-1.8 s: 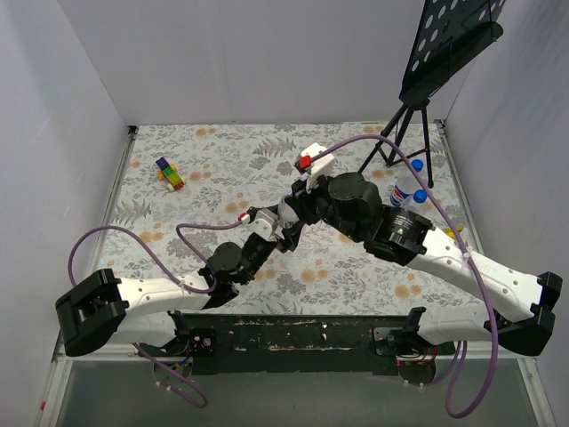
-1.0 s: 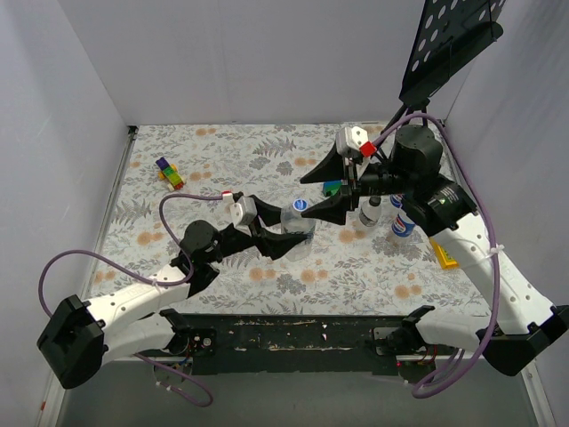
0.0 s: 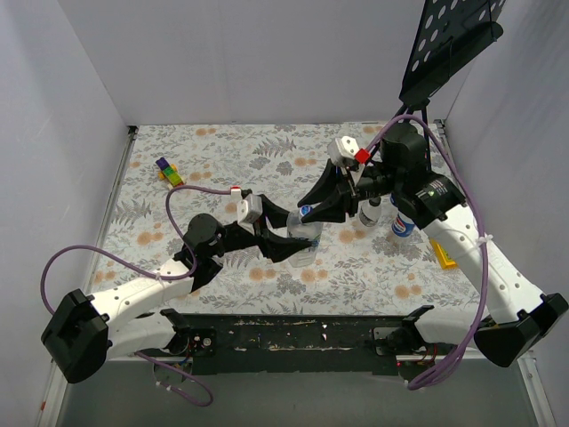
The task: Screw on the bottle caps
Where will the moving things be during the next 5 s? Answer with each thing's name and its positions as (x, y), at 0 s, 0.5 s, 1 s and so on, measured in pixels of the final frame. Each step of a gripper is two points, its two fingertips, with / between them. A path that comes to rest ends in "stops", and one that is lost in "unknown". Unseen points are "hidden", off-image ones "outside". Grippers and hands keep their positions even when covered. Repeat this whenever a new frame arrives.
clear plastic bottle: (303, 237) (299, 222) (290, 210) (293, 217) (300, 231) (300, 230) (298, 228) (288, 220) (279, 222) (255, 221) (246, 226)
blue and white bottle cap: (306, 211) (298, 197) (292, 187) (293, 194) (299, 207) (299, 204) (298, 199) hidden hidden hidden hidden
robot's left gripper: (307, 220)/(311, 241) (295, 205)/(310, 221) (287, 202)/(306, 213) (289, 201)/(302, 217) (302, 215)/(310, 235) (304, 218)/(310, 238) (295, 209)/(308, 225) (278, 205)/(305, 221) (251, 199)/(282, 208) (252, 187)/(282, 198) (241, 192)/(265, 210)
robot's right gripper: (300, 218)/(297, 206) (288, 201)/(294, 190) (292, 192)/(302, 184) (299, 195)/(310, 167) (293, 219)/(292, 199) (293, 216)/(291, 209) (288, 204)/(291, 195) (292, 200)/(298, 192) (311, 203)/(318, 197) (310, 214)/(330, 200) (313, 219)/(334, 206)

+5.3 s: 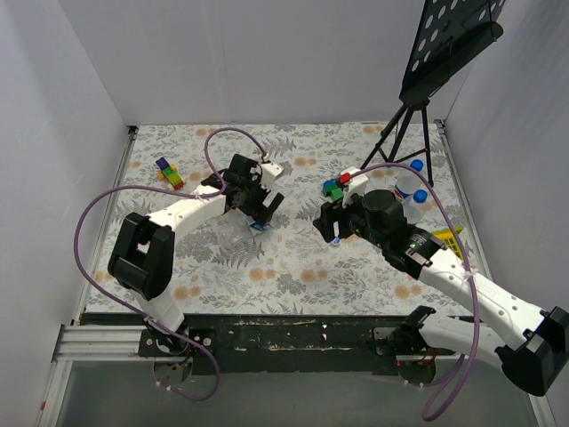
clear plastic bottle: (240, 230) (240, 230) (250, 229) (262, 227) (264, 227) (266, 229) (266, 231) (265, 231) (258, 219) (251, 216) (251, 216)
robot's left gripper: (248, 201)/(270, 220) (249, 222)/(266, 236) (258, 219)/(268, 233) (263, 215)/(272, 234) (266, 216)/(274, 235) (265, 212)/(278, 244) (268, 216)/(279, 245) (271, 222)/(279, 244) (255, 206)/(270, 222) (246, 208)/(264, 223) (246, 207)/(263, 222)
robot's right gripper: (314, 220)/(335, 208) (314, 221)/(334, 209) (306, 225)/(325, 215) (284, 219)/(299, 211) (282, 212)/(287, 209) (285, 210)/(287, 208) (275, 221)/(278, 218) (275, 221)/(278, 217) (281, 216)/(298, 200) (321, 225)/(341, 214) (330, 240)/(344, 232)

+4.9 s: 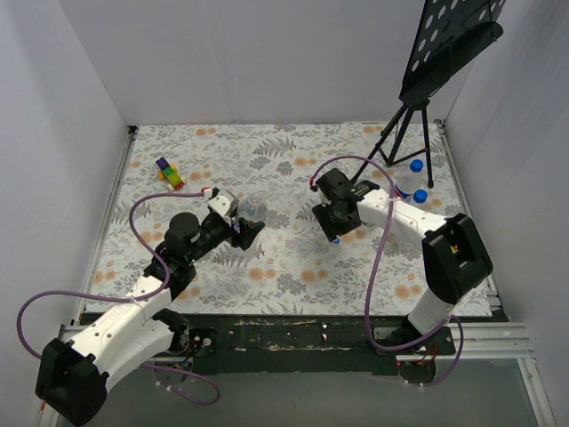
clear plastic bottle: (251, 216) (251, 216) (251, 217) (252, 217) (252, 217) (252, 219) (261, 235) (266, 247) (268, 251) stops
robot's left gripper: (246, 208)/(263, 222) (246, 207)/(263, 222) (246, 207)/(264, 223) (247, 208)/(264, 224) (247, 209)/(264, 224) (248, 210)/(265, 227) (264, 226)/(272, 249) (271, 236)/(276, 261) (272, 238)/(276, 264) (273, 240)/(277, 265) (272, 245)/(276, 268)
robot's right gripper: (330, 239)/(344, 232) (332, 242)/(342, 237) (330, 240)/(339, 235) (329, 242)/(338, 236) (328, 240)/(337, 235) (330, 241)/(336, 238) (307, 218)/(311, 212) (283, 239)/(284, 231) (282, 244)/(283, 235) stops

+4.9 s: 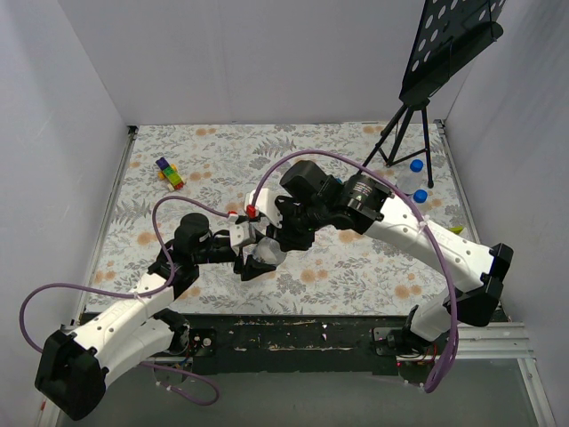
clear plastic bottle: (268, 254) (268, 255) (268, 256) (266, 262) (265, 261) (265, 259) (265, 249) (268, 245) (268, 235) (267, 226) (276, 233)
robot's left gripper: (273, 243)/(276, 267) (272, 246)/(276, 269) (273, 245)/(276, 269) (271, 250)/(275, 273) (271, 254)/(274, 276) (268, 250)/(272, 273) (268, 240)/(275, 262) (266, 230)/(277, 251) (265, 222)/(279, 242) (264, 208)/(280, 225) (279, 219)/(288, 237)
robot's right gripper: (281, 247)/(282, 239) (280, 248)/(281, 239) (279, 244)/(279, 236) (279, 251)/(279, 243) (277, 255)/(277, 247) (278, 253)/(278, 246) (272, 244)/(274, 237) (271, 236)/(276, 230) (270, 227)/(276, 222) (269, 220)/(288, 204) (288, 220)/(296, 196)

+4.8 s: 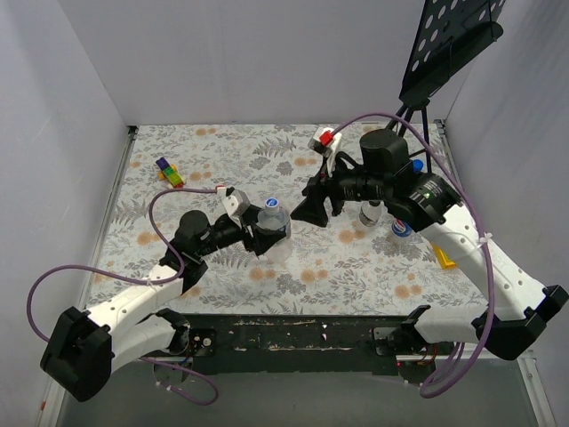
clear plastic bottle: (275, 230) (278, 237) (281, 245) (281, 245) (281, 245) (281, 246) (278, 243) (269, 234) stops
blue and white bottle cap: (271, 203) (274, 210) (277, 218) (277, 218) (278, 218) (279, 219) (271, 218) hidden hidden hidden (288, 209)
robot's left gripper: (275, 215)/(286, 233) (284, 226)/(289, 247) (284, 228)/(288, 250) (284, 229)/(288, 251) (285, 231)/(288, 253) (286, 232)/(288, 253) (276, 223)/(285, 243) (270, 218)/(281, 237) (268, 213)/(279, 231) (272, 216)/(282, 236) (273, 217)/(281, 239)
robot's right gripper: (290, 214)/(301, 193) (284, 218)/(288, 194) (277, 222)/(279, 199) (275, 224)/(275, 209) (275, 223)/(275, 214) (279, 225)/(279, 217) (267, 223)/(270, 214) (267, 215)/(273, 208) (283, 207)/(290, 200) (293, 199)/(298, 192) (286, 212)/(290, 204)

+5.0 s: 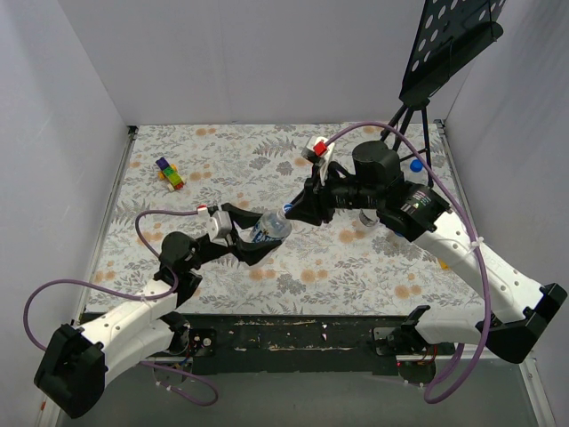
clear plastic bottle: (268, 230) (267, 232) (266, 225) (265, 222) (262, 218) (254, 210) (254, 208) (263, 223) stops
blue and white bottle cap: (288, 209) (284, 213) (279, 201) (275, 195) (271, 193) (262, 186) (258, 184) (269, 197) (274, 204) (272, 202) (269, 200)
robot's left gripper: (273, 217)/(281, 239) (272, 220)/(280, 242) (268, 210)/(278, 232) (265, 203)/(276, 224) (261, 201)/(274, 220) (257, 198)/(270, 217) (251, 194)/(265, 212) (265, 208)/(273, 229) (268, 212)/(275, 234) (266, 211)/(273, 233) (263, 208)/(272, 230)
robot's right gripper: (286, 212)/(290, 205) (283, 216)/(286, 209) (277, 207)/(280, 200) (272, 200)/(276, 193) (268, 197)/(274, 191) (263, 198)/(274, 190) (282, 201)/(294, 179) (282, 226)/(282, 193) (282, 227)/(279, 193) (281, 227)/(278, 194) (281, 232)/(277, 199)

